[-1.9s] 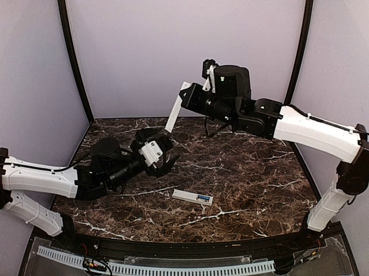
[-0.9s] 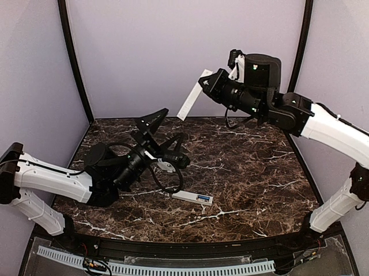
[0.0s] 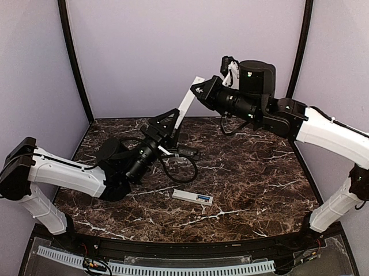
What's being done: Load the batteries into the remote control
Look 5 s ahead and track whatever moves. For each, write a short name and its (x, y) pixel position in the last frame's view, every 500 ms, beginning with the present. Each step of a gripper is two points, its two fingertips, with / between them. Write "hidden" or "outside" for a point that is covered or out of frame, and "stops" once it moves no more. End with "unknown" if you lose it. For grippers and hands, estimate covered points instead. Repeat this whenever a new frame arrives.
white battery cover: (188, 102) (186, 101) (183, 103) (161, 80) (150, 66) (153, 69) (151, 68) (151, 68) (156, 71) (182, 94) (191, 167)
robot's left gripper: (178, 111)/(181, 119) (177, 112)/(178, 114) (176, 109)/(176, 110) (116, 68)/(117, 69) (138, 83)/(139, 84) (141, 85)/(143, 85) (140, 83)/(141, 84) (138, 82)/(143, 86) (135, 83)/(157, 99) (111, 92)/(134, 110) (121, 132)/(144, 137)
robot's right gripper: (192, 88)/(192, 88) (191, 87)/(191, 87) (182, 82)/(193, 88) (185, 69)/(191, 66) (156, 63)/(159, 63) (150, 60)/(151, 62) (144, 64)/(145, 65) (144, 64)/(145, 66) (149, 67)/(150, 69) (178, 83)/(182, 83) (188, 174)/(191, 169)

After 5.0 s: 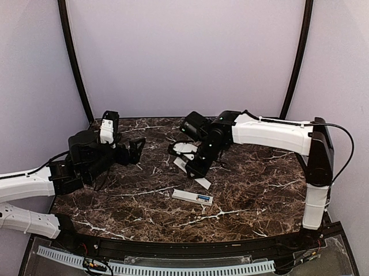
white battery cover: (192, 173) (198, 186) (198, 191) (197, 193) stops
robot's left gripper: (121, 135)/(144, 139) (126, 146)/(148, 149) (126, 144)/(147, 147) (126, 144)/(147, 148) (126, 144)/(147, 148) (126, 144)/(147, 148) (127, 145)/(148, 148) (127, 145)/(148, 148) stops
robot's right gripper: (190, 177)/(193, 173) (197, 192)/(199, 186) (198, 195)/(199, 189) (196, 197)/(198, 192) (197, 198)/(199, 193) (197, 199)/(198, 194) (197, 199)/(199, 193) (197, 200)/(199, 195) (198, 200)/(199, 193) (196, 201)/(199, 191) (191, 198)/(195, 184)

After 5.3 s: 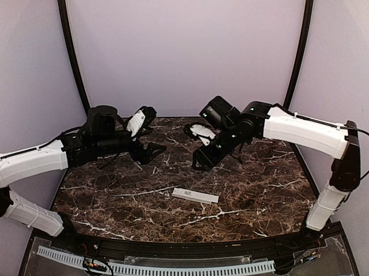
robot's left gripper: (153, 132)/(166, 149) (181, 182)/(177, 205) (175, 179)/(172, 199) (174, 186)/(172, 199) (175, 191)/(174, 200) (174, 192)/(173, 204) (169, 191)/(169, 204) (169, 189)/(169, 202) (169, 189)/(169, 202) (171, 187)/(171, 202) (173, 188)/(173, 204)
robot's right gripper: (194, 168)/(204, 160) (217, 191)/(226, 191) (226, 197)/(226, 197) (227, 197)/(227, 197) (228, 194)/(228, 194) (220, 187)/(220, 187) (190, 186)/(190, 186) (185, 190)/(185, 190) stops

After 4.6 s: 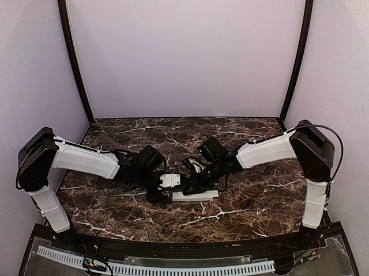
robot's left gripper: (171, 187)/(171, 202) (173, 188)/(174, 204) (174, 189)/(174, 204) (173, 189)/(173, 203) (173, 189)/(173, 202) (173, 189)/(173, 202) (173, 189)/(173, 202) (173, 189)/(173, 203) (179, 188)/(179, 205) (182, 192)/(182, 204) (181, 194)/(181, 201)
robot's right gripper: (184, 193)/(184, 193) (184, 190)/(184, 190) (217, 180)/(217, 180) (228, 193)/(228, 193) (223, 194)/(223, 194) (219, 192)/(219, 192) (216, 191)/(216, 191) (218, 190)/(218, 190) (225, 188)/(225, 188) stops

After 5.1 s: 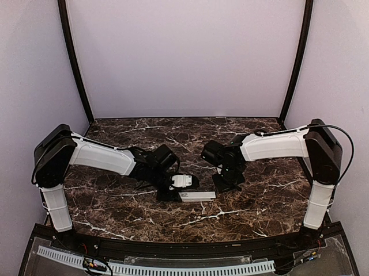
robot's right gripper: (226, 189)/(226, 189) (222, 192)/(222, 192) (219, 197)/(219, 197) (215, 195)/(215, 195) (215, 196)/(215, 196) (215, 196)/(215, 196) (214, 196)/(214, 196) (214, 196)/(214, 196) (213, 196)/(213, 196) stops

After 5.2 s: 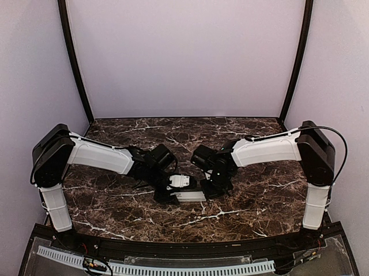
robot's left gripper: (179, 192)/(178, 204) (179, 193)/(178, 204) (179, 193)/(178, 203) (178, 195)/(177, 202) (177, 192)/(176, 206) (176, 170)/(177, 182) (165, 189)/(167, 195) (156, 190)/(157, 192) (156, 197)/(157, 198) (159, 201)/(160, 201) (160, 201)/(160, 201)
robot's right gripper: (212, 197)/(212, 197) (212, 196)/(212, 196) (208, 195)/(208, 195) (210, 195)/(210, 195) (213, 195)/(213, 195) (199, 188)/(199, 188) (195, 195)/(195, 195) (210, 188)/(210, 188) (216, 198)/(216, 198) (215, 198)/(215, 198) (208, 199)/(208, 199)

